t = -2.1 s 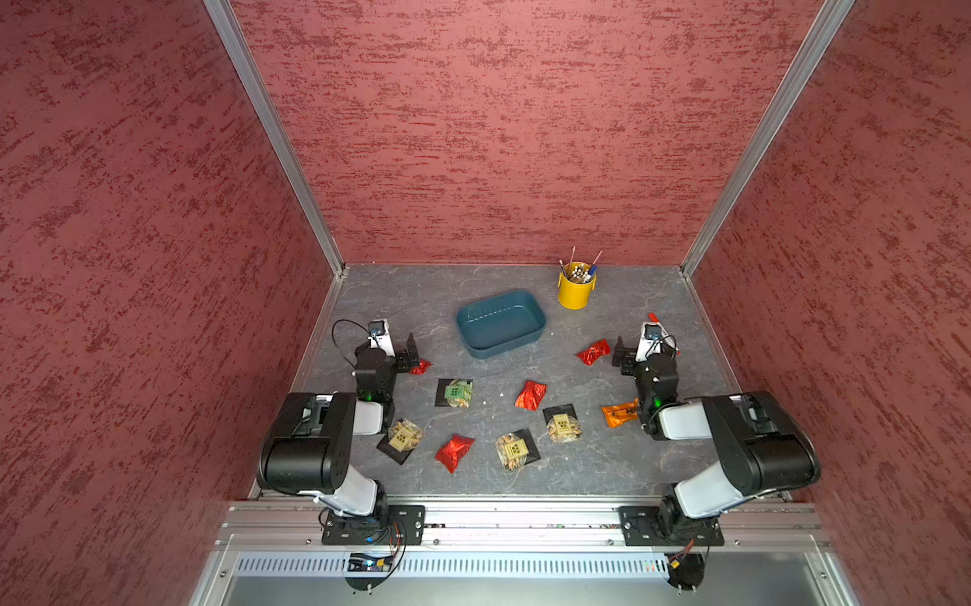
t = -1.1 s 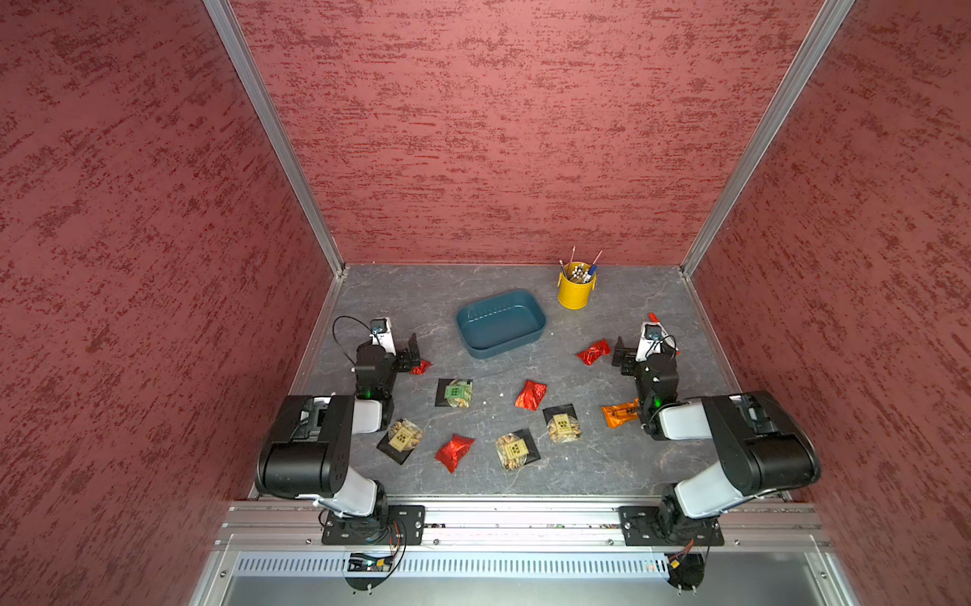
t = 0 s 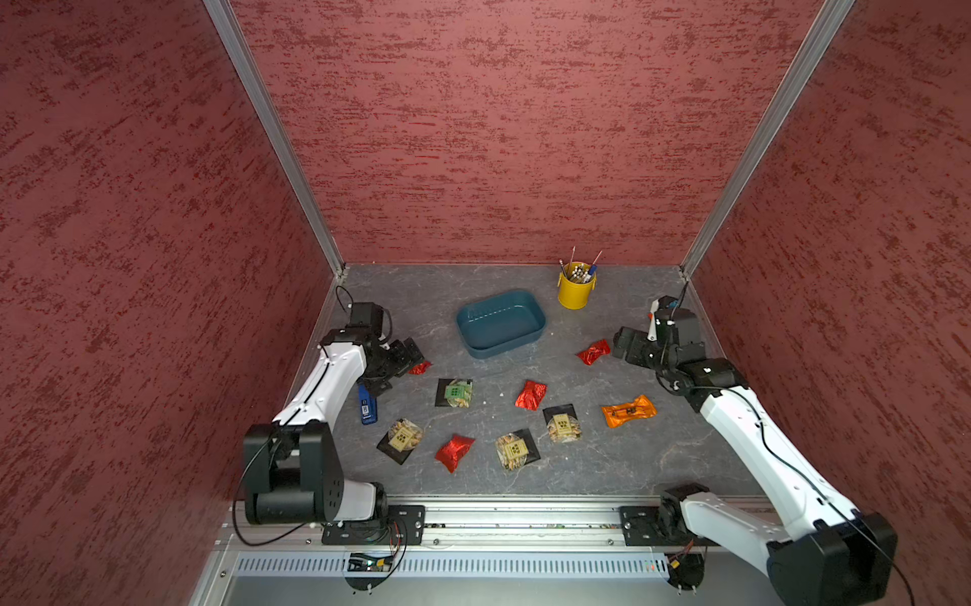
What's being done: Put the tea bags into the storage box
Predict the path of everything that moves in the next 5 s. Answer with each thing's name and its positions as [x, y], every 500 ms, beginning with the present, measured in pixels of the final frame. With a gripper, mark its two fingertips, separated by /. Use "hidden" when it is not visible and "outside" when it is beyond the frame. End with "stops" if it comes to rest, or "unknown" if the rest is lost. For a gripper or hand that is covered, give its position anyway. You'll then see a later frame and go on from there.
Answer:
red tea bag: [413, 364] [413, 364] [413, 364] [414, 361] [425, 345] [458, 328] [485, 317] stops
red tea bag: [593, 351] [593, 351] [593, 351] [593, 351] [593, 352] [592, 352] [592, 353] [590, 353] [587, 350] [583, 334] [533, 316]
robot's left gripper: [392, 385]/[422, 361] [398, 374]/[423, 352] [402, 372]/[423, 355] [408, 371]/[423, 360] [419, 338]/[433, 329] [465, 320]/[479, 313] [479, 316]/[497, 307] [476, 315]/[500, 303] [445, 328]/[472, 314] [413, 382]/[444, 365] [401, 412]/[436, 395]
robot's right gripper: [615, 337]/[653, 346] [611, 341]/[649, 350] [604, 345]/[641, 353] [599, 346]/[635, 355] [589, 344]/[623, 356] [586, 345]/[616, 361] [582, 343]/[611, 359] [586, 346]/[604, 356] [587, 346]/[597, 352] [586, 331]/[595, 335] [535, 307]/[544, 310]

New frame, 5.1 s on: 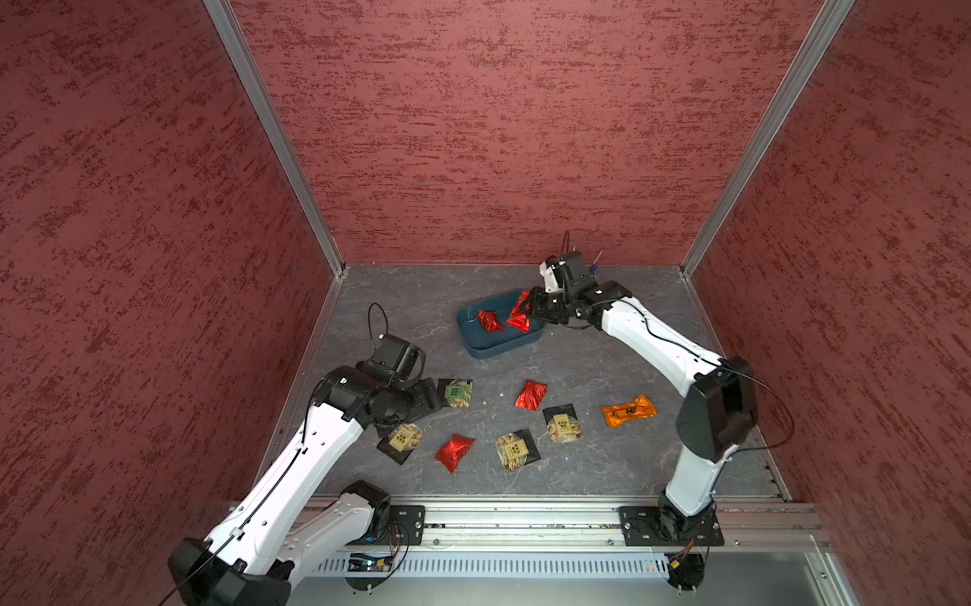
red tea bag: [454, 451] [454, 451] [454, 451] [453, 452] [452, 455] [455, 454] [466, 418] [479, 359] [482, 337] stops
robot's left gripper: [402, 420]/[438, 403] [420, 436]/[456, 424] [426, 443]/[462, 434] [437, 450]/[473, 444] [437, 455]/[470, 453] [445, 449]/[464, 449] [461, 411]/[477, 411] [469, 354]/[484, 353] [477, 328]/[491, 325] [474, 324]/[492, 320] [463, 320]/[492, 316]
robot's right gripper: [523, 306]/[533, 309] [509, 310]/[520, 312] [511, 305]/[534, 310] [543, 300]/[570, 306] [567, 343]/[598, 350] [598, 368]/[634, 382] [610, 390]/[648, 411] [618, 402]/[651, 430] [619, 404]/[648, 433] [620, 404]/[644, 430] [621, 404]/[639, 423]

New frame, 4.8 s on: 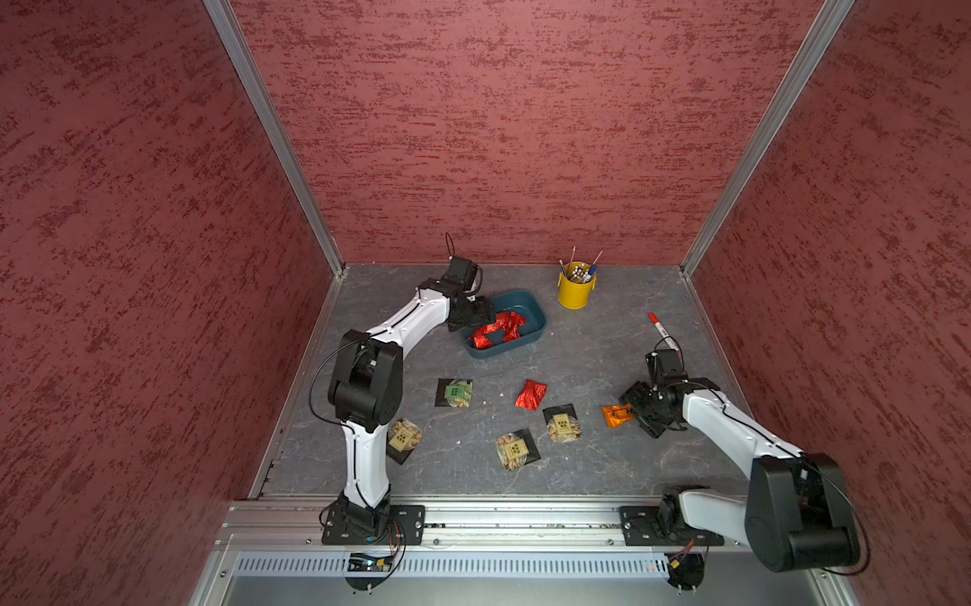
orange tea bag: [628, 411] [625, 414] [625, 399] [566, 356] [522, 332] [509, 323] stops
robot's left gripper: [468, 323]/[495, 318] [447, 328]/[478, 325] [424, 375]/[457, 369] [414, 403]/[448, 395] [403, 422]/[439, 409] [392, 439]/[427, 416] [389, 448]/[419, 418] [388, 452]/[415, 419] [388, 454]/[412, 421] [391, 450]/[416, 418] [395, 444]/[420, 414]
robot's right gripper: [621, 403]/[640, 424] [623, 407]/[633, 417] [627, 400]/[634, 406] [569, 349]/[577, 352] [510, 317]/[518, 318] [511, 304]/[525, 308] [491, 323]/[512, 326] [453, 371]/[470, 372] [440, 400]/[450, 400] [441, 405]/[454, 406] [439, 412]/[455, 413]

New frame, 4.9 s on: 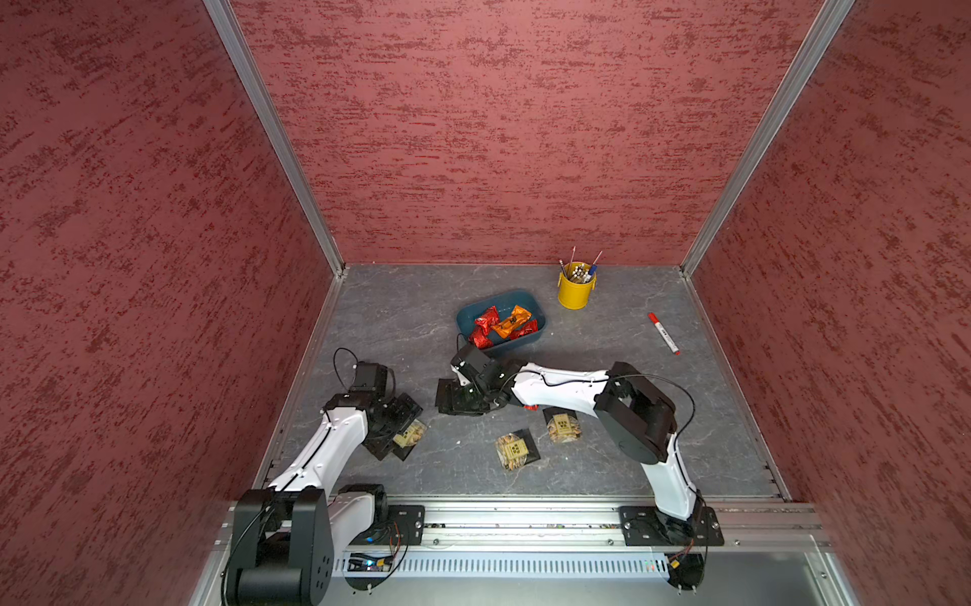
black and yellow tea bag: [405, 436] [410, 428] [413, 424] [424, 415] [444, 397] [481, 335] [506, 309] [513, 318] stops
robot's left gripper: [394, 445]/[419, 415] [399, 437]/[423, 408] [401, 433]/[425, 404] [400, 434]/[424, 405] [390, 406]/[417, 377] [393, 406]/[420, 377] [401, 412]/[430, 385] [412, 399]/[441, 375] [428, 390]/[435, 386] [439, 390]/[440, 390] [443, 390]/[444, 390]
robot's right gripper: [440, 409]/[454, 410] [431, 414]/[447, 416] [423, 416]/[437, 419] [428, 419]/[428, 419] [438, 396]/[438, 396] [497, 320]/[497, 320] [497, 311]/[506, 315] [507, 309]/[527, 316] [475, 381]/[496, 386] [466, 382]/[486, 390] [462, 391]/[481, 398]

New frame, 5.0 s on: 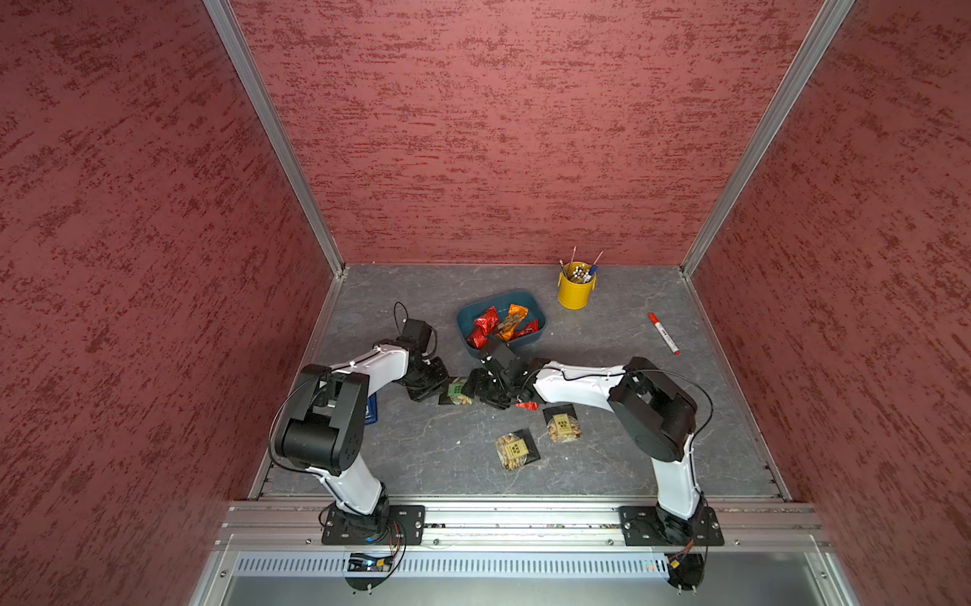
black and green tea bag: [455, 391] [457, 391] [457, 391] [464, 380] [486, 349] [506, 323] stops
robot's left gripper: [443, 390]/[444, 390] [444, 390]/[445, 389] [444, 389]/[445, 388] [426, 360]/[426, 359] [419, 366]/[420, 366] [422, 369]/[423, 368] [432, 383]/[454, 371] [472, 387]/[509, 383] [509, 382]/[544, 387] [510, 389]/[542, 395] [520, 398]/[540, 403]
robot's right gripper: [462, 391]/[481, 399] [454, 389]/[468, 397] [460, 393]/[463, 395] [453, 403]/[455, 404] [468, 342]/[470, 342] [494, 324]/[508, 330] [514, 311]/[536, 319] [561, 354]/[589, 364] [585, 390]/[613, 404] [588, 397]/[615, 411] [589, 402]/[616, 416]

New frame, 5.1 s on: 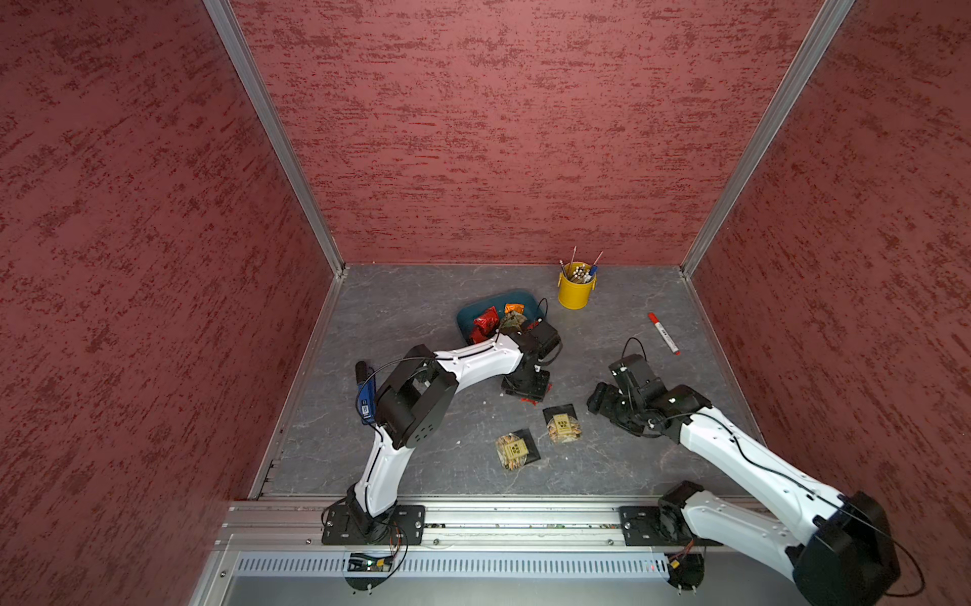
red tea bag: [529, 394] [528, 383] [492, 327] [493, 336] hidden hidden [493, 338] stops
robot's left gripper: [523, 395]/[540, 399] [521, 384]/[536, 387] [489, 326]/[505, 326] [476, 328]/[506, 328] [491, 356]/[526, 356] [511, 395]/[544, 390] [525, 405]/[558, 399] [529, 412]/[560, 405] [535, 420]/[564, 410] [545, 422]/[573, 410] [551, 420]/[576, 407]
robot's right gripper: [589, 402]/[616, 416] [588, 405]/[615, 419] [584, 403]/[610, 417] [584, 404]/[609, 418] [587, 417]/[596, 423] [582, 420]/[582, 420] [576, 419]/[576, 419] stops

